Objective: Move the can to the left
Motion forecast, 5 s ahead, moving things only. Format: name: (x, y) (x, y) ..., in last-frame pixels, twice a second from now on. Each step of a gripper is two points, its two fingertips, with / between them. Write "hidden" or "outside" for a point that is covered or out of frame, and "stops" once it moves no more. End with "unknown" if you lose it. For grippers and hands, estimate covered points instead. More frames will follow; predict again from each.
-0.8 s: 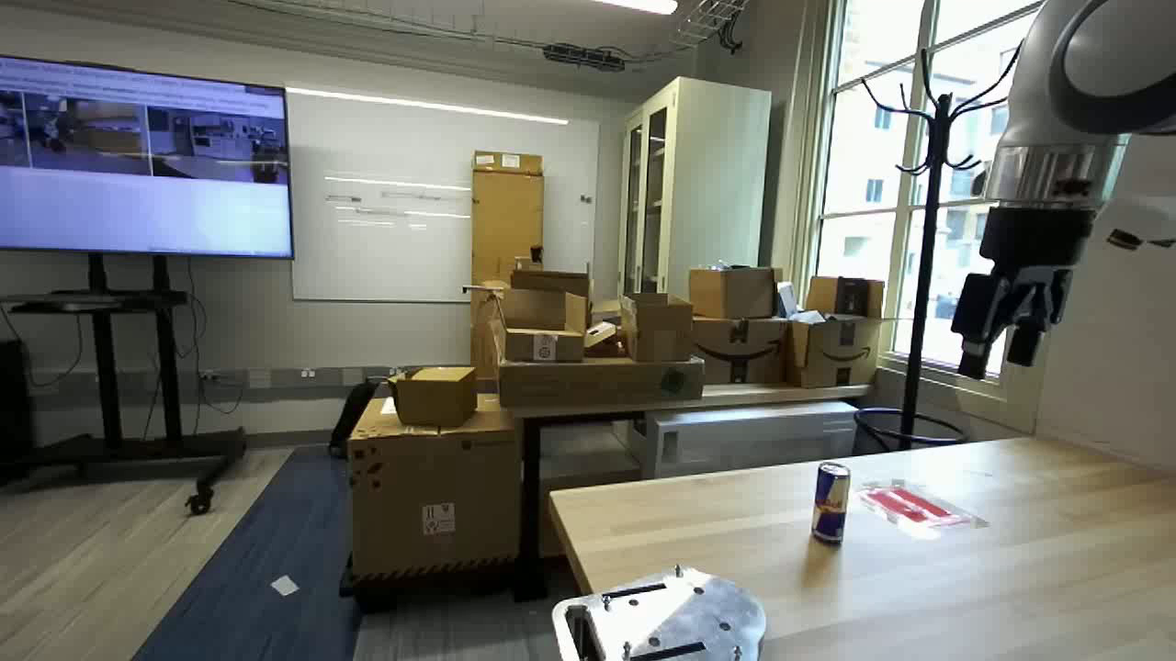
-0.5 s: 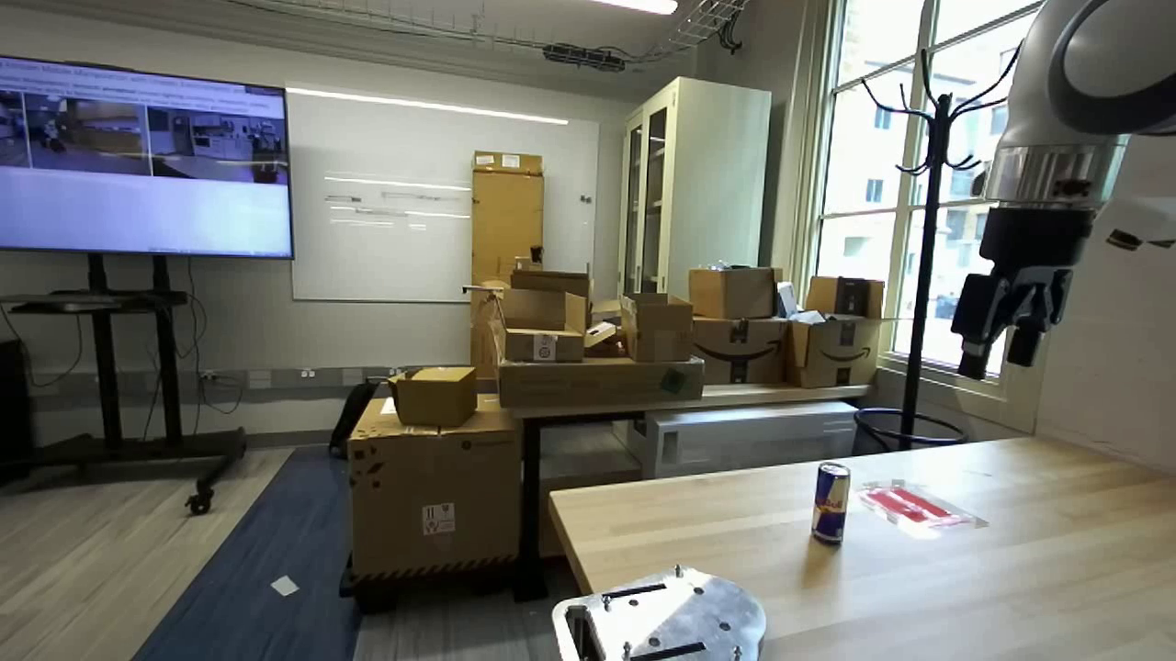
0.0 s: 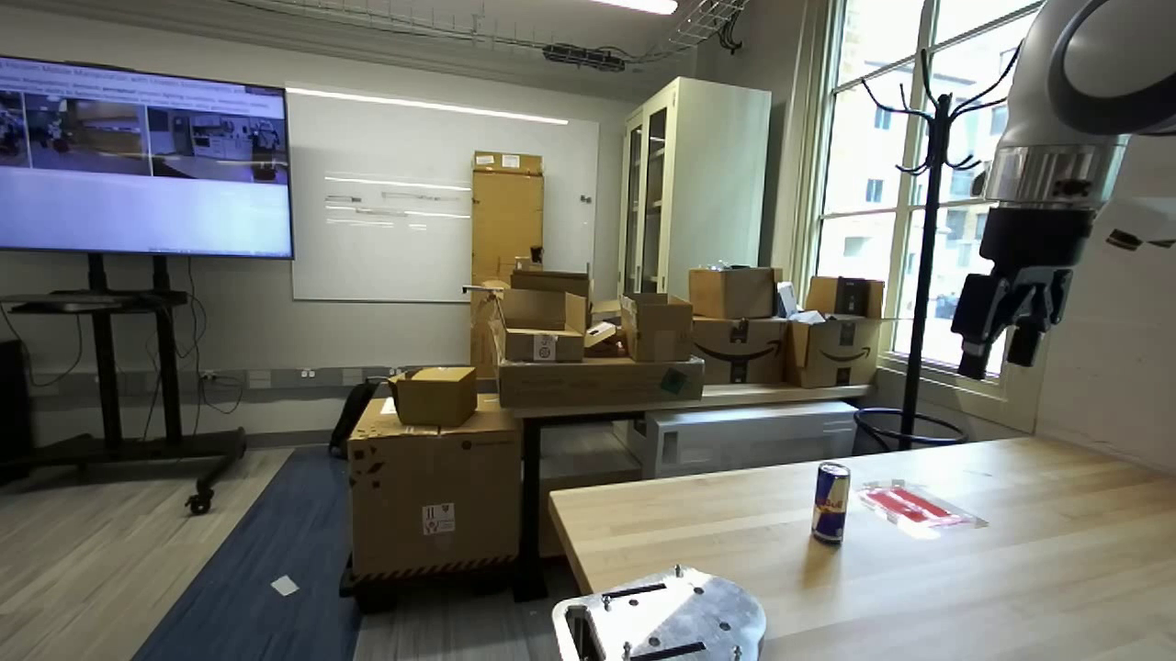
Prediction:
gripper: (1013, 362)/(973, 376) (1012, 361)/(971, 373) (991, 358)/(946, 365) (939, 378)/(896, 386) (890, 400)/(851, 409) (876, 406)/(838, 414) (857, 445)/(820, 452) (855, 470)/(818, 478) (853, 476)/(816, 484) (847, 485)/(823, 490) (850, 475)/(827, 480)

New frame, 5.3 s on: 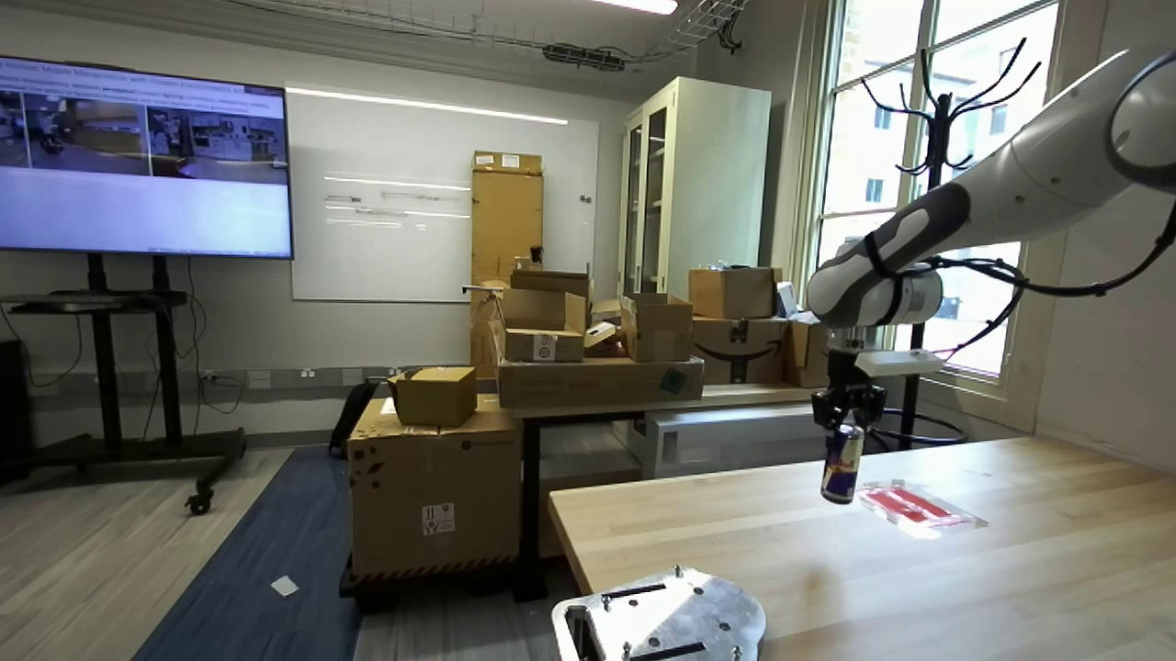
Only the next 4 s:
blue and silver Red Bull can: (842, 465) (798, 450) (755, 443) (716, 490) (700, 542) (688, 566) stops
gripper: (857, 445)/(835, 450) (839, 395)/(817, 400) (767, 417)/(750, 426) (726, 457)/(711, 471) (711, 506)/(696, 522) (696, 530)/(681, 548) (701, 526)/(678, 554) (708, 483)/(684, 511) (810, 421)/(783, 440)

